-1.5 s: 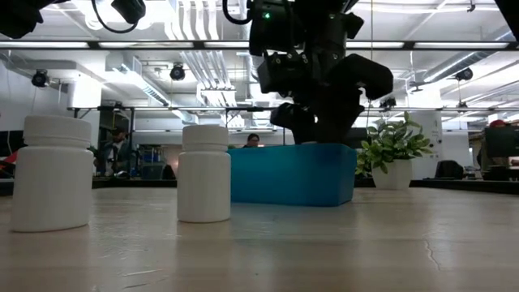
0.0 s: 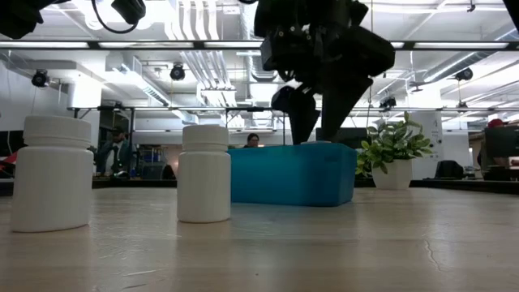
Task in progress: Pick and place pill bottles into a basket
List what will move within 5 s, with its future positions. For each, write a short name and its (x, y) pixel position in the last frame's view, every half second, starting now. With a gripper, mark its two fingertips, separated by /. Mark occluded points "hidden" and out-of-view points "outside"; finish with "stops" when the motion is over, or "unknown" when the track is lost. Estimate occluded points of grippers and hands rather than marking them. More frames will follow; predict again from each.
robot's right gripper: (323, 140)/(297, 150) (319, 112)/(300, 124) (290, 95)/(281, 105) (273, 103)/(269, 111) (263, 125)/(260, 131) (262, 139)/(259, 143) (260, 147)/(258, 150) (261, 155)/(259, 157) (260, 160)/(258, 162) stops

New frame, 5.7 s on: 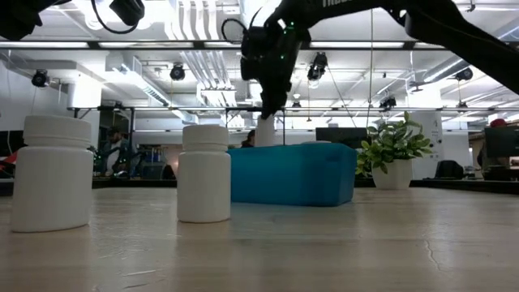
white pill bottle: (264, 134) (262, 100) (259, 92) (264, 91) (277, 92) (290, 109) (296, 138) (299, 159) hidden hidden hidden
robot's right gripper: (262, 119)/(263, 123) (261, 85)/(260, 90) (256, 73)/(255, 80) (261, 73)/(259, 80) (272, 67)/(270, 76) (286, 87)/(283, 93) (294, 120)/(291, 124) (295, 139)/(292, 142) (299, 150)/(295, 152) (300, 155)/(296, 157) (293, 141)/(289, 145)

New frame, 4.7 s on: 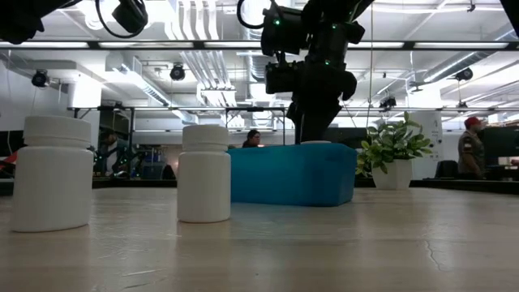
robot's left gripper: outside outside outside outside outside outside outside (42, 12)/outside (92, 43)/outside (98, 101)/(43, 57) (101, 133)/(44, 104)
robot's right gripper: (301, 154)/(296, 157) (281, 120)/(278, 126) (262, 78)/(262, 90) (257, 53)/(257, 69) (269, 61)/(268, 76) (268, 58)/(270, 71) (275, 43)/(279, 55) (276, 43)/(279, 55) (276, 41)/(280, 53) (278, 37)/(281, 50) (277, 37)/(281, 49)

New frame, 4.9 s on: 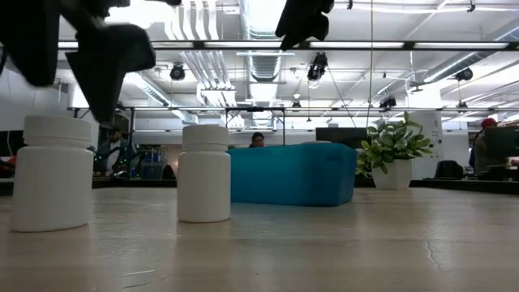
white pill bottle: (54, 174) (54, 174) (50, 173) (47, 173) (56, 152) (83, 103) (112, 63) (151, 60) (190, 57) (223, 73) (253, 94)
robot's left gripper: (110, 117)/(55, 81) (104, 140)/(50, 110) (104, 156)/(52, 128) (97, 159)/(55, 139) (88, 154)/(63, 142) (82, 150)/(55, 136) (138, 45)/(126, 20) (176, 30)/(172, 14) (208, 45)/(203, 35) (239, 58)/(234, 51) (266, 84)/(261, 77)
robot's right gripper: (277, 37)/(281, 49) (276, 36)/(280, 49) (275, 35)/(279, 48) (274, 34)/(278, 47) outside (306, 9)/(308, 18) outside outside/(309, 3) (317, 14)/(322, 18) (328, 28)/(333, 30) (334, 24)/(339, 27)

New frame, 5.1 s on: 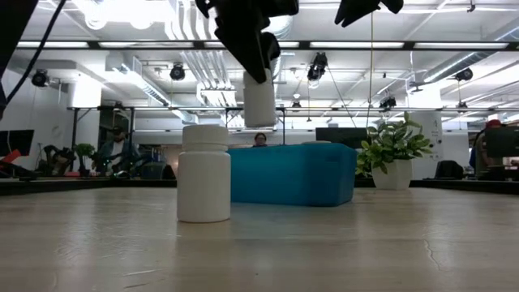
white pill bottle: (259, 98) (280, 124) (280, 137) (277, 159) hidden hidden hidden hidden hidden hidden hidden
robot's left gripper: (271, 86)/(266, 80) (288, 109)/(285, 105) (292, 120)/(289, 117) (290, 148)/(287, 146) (295, 158)/(293, 157) (295, 164)/(292, 163) (298, 152)/(295, 148) (304, 111)/(301, 103) (283, 66)/(280, 54) (243, 72)/(237, 64) (214, 92)/(206, 86)
robot's right gripper: (335, 25)/(340, 28) (335, 25)/(340, 28) (336, 26)/(341, 29) (336, 26)/(341, 29) (335, 26)/(341, 29) (335, 26)/(340, 29) (336, 26)/(340, 29) (336, 22)/(341, 24) (338, 10)/(343, 13) stops

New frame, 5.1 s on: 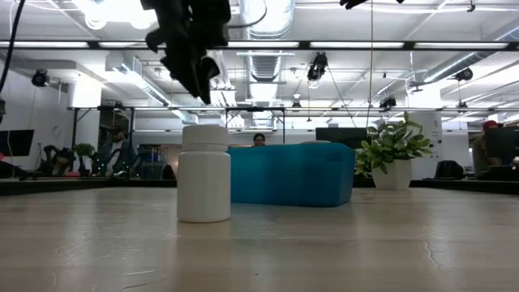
white pill bottle: hidden hidden hidden hidden (182, 174) (183, 174) (184, 173) (185, 171) hidden (213, 106) (223, 95)
robot's left gripper: (210, 101)/(201, 96) (207, 134)/(198, 132) (203, 155)/(194, 153) (200, 161)/(191, 159) (185, 174)/(175, 171) (192, 171)/(185, 166) (194, 171)/(188, 166) (193, 168)/(190, 164) (206, 129)/(204, 125) (215, 98)/(211, 94) (218, 92)/(214, 87)

